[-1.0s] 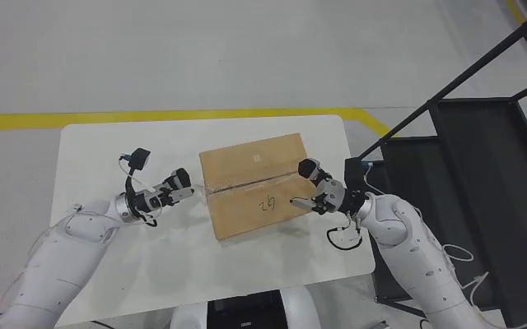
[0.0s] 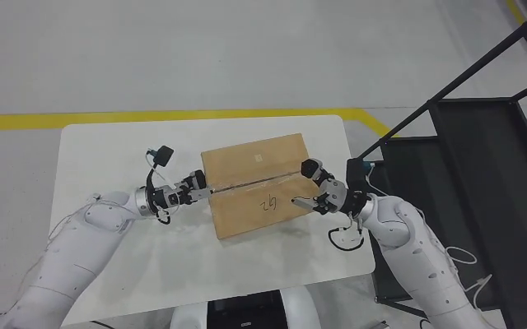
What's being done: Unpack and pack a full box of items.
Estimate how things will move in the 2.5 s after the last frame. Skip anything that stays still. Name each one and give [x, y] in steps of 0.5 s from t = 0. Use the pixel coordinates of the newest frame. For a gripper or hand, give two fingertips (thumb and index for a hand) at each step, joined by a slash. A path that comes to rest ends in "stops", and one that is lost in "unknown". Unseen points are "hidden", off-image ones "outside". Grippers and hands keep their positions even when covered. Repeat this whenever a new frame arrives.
hand on the left: [213, 191]/[204, 186] [191, 181]/[186, 174] [168, 171]/[169, 162] [157, 167]/[159, 158] stops
hand on the right: [291, 200]/[303, 172] [287, 203]/[299, 171] [282, 207]/[294, 170] stops
robot's left gripper: [209, 178]/[210, 194] [208, 178]/[210, 192] [177, 155]/[173, 170] [157, 145]/[154, 168] stops
robot's right gripper: [293, 205]/[303, 163] [292, 207]/[301, 163] [286, 210]/[294, 164] stops

